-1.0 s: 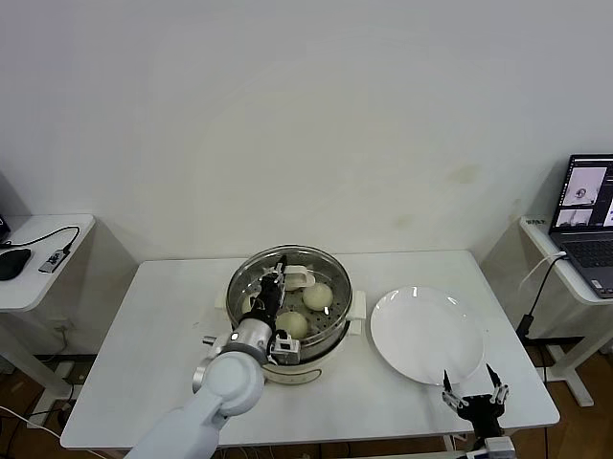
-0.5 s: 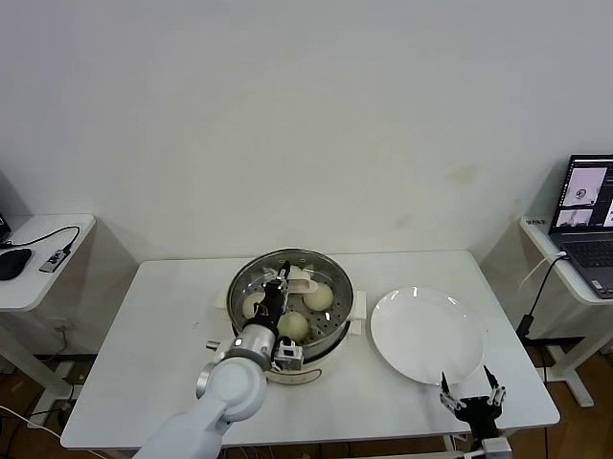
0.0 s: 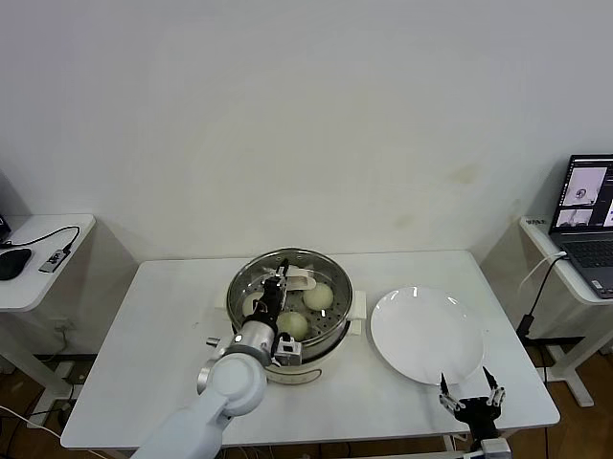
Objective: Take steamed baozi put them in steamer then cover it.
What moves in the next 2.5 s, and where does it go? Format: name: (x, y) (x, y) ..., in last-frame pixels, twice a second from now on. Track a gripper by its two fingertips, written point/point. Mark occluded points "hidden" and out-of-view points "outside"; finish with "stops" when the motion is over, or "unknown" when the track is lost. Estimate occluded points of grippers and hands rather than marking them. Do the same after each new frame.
robot's left gripper: (288, 258)/(288, 261) (289, 260)/(289, 263) (287, 255)/(288, 263) (274, 253)/(281, 277) (232, 288)/(265, 315) (158, 346)/(204, 351)
robot's right gripper: (480, 366)/(440, 371) (478, 367)/(439, 372) (475, 367)/(436, 373) (472, 367)/(433, 373) (463, 362)/(425, 369) (454, 364)/(414, 374)

